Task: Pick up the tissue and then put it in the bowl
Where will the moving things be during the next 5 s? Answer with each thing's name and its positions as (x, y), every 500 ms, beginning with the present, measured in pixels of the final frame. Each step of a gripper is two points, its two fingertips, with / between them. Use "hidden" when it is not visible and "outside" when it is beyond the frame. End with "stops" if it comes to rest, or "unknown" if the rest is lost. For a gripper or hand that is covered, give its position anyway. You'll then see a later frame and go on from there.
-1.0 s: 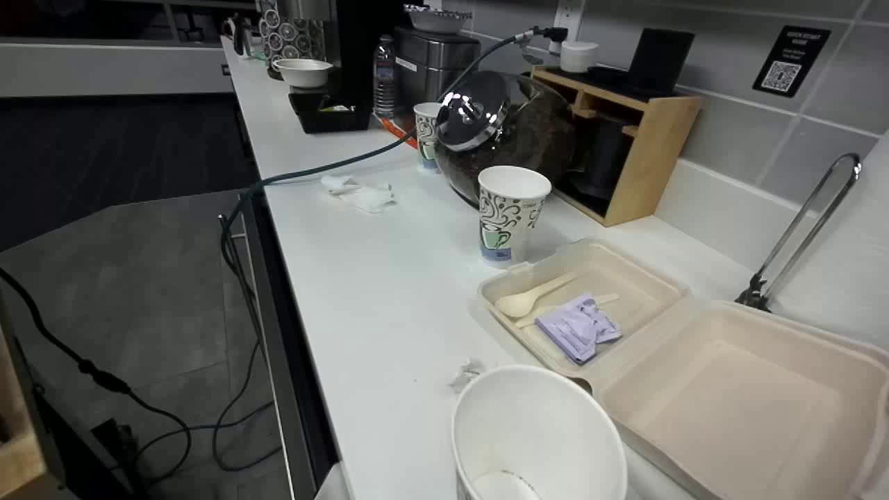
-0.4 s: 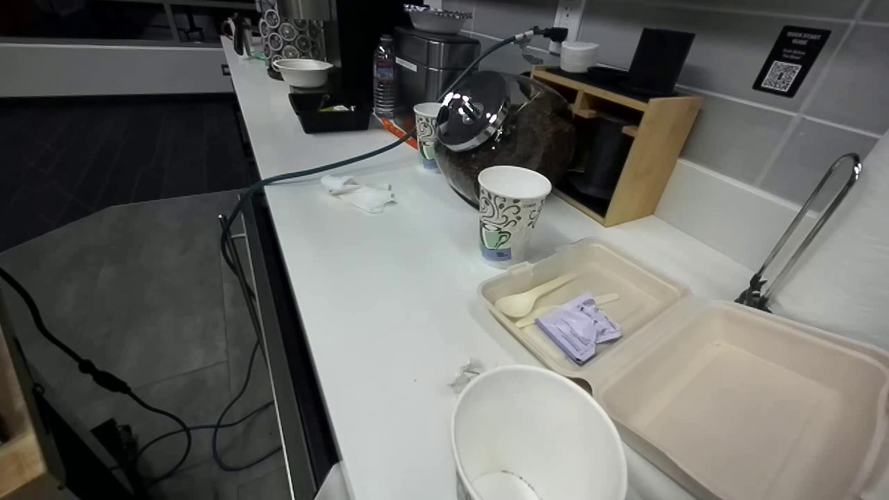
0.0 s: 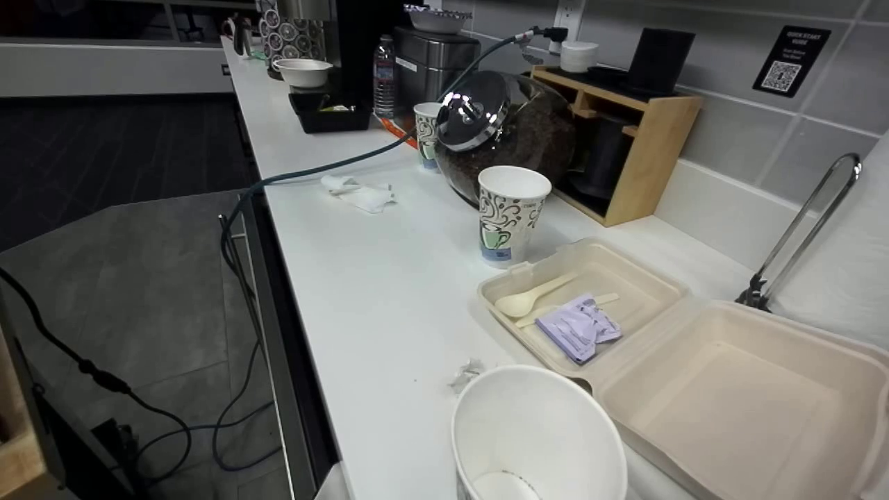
crumpled white tissue: (358, 193) (358, 193) (358, 193) (358, 193) (358, 193) (358, 193) (358, 193) (358, 193) (356, 190) (349, 157) (333, 93)
black robot gripper: outside outside outside outside outside (316, 101)/(298, 92) (335, 148)/(318, 133) (351, 188)/(335, 170) (349, 192)/(339, 182) (339, 159)/(336, 155) (336, 121)/(332, 117)

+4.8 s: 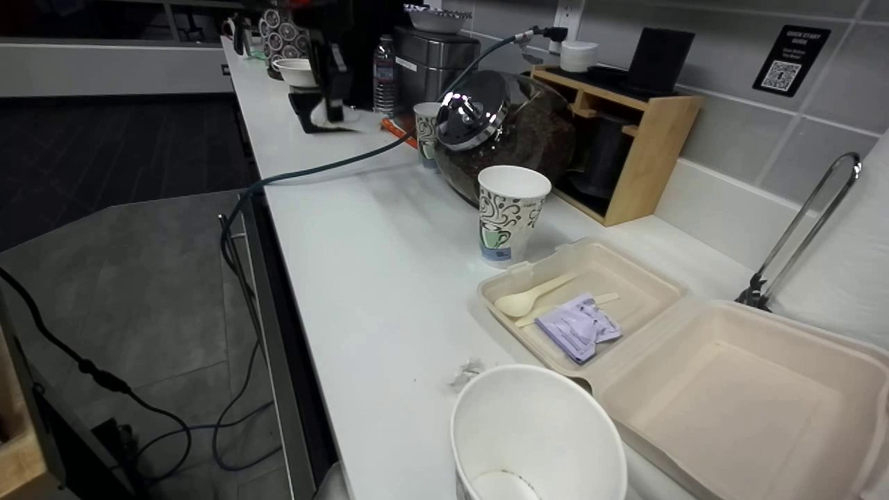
crumpled white tissue: (344, 119) (316, 54) (299, 5) (314, 4) hidden hidden hidden hidden hidden hidden hidden

